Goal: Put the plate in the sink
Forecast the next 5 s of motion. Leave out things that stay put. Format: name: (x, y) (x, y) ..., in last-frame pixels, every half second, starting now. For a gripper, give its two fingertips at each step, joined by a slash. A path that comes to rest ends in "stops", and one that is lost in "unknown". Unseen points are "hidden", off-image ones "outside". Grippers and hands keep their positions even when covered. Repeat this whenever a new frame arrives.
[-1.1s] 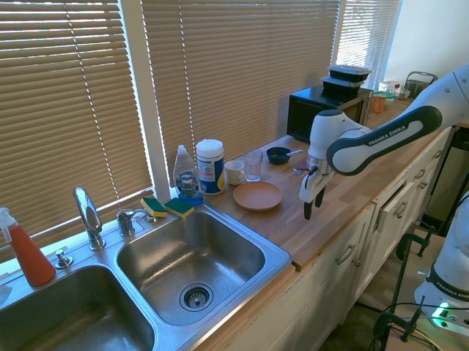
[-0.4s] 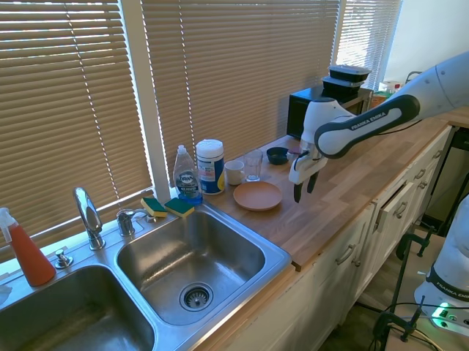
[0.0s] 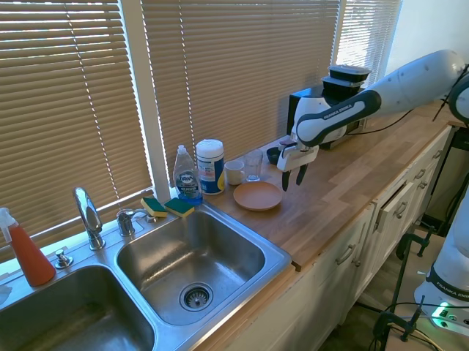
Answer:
orange plate: (257, 196) (257, 196) (257, 196) (257, 196) (256, 197) (256, 197) (254, 197) (243, 196) (231, 205) (200, 246) (189, 277)
gripper: (296, 186)/(284, 192) (280, 187)/(268, 191) (275, 190)/(263, 193) (271, 192)/(262, 194) (269, 193)/(265, 194) (268, 193)/(268, 193) (267, 190)/(267, 190) (256, 188)/(256, 188) (246, 195)/(246, 195) (219, 227)/(219, 227) (205, 260)/(205, 260)

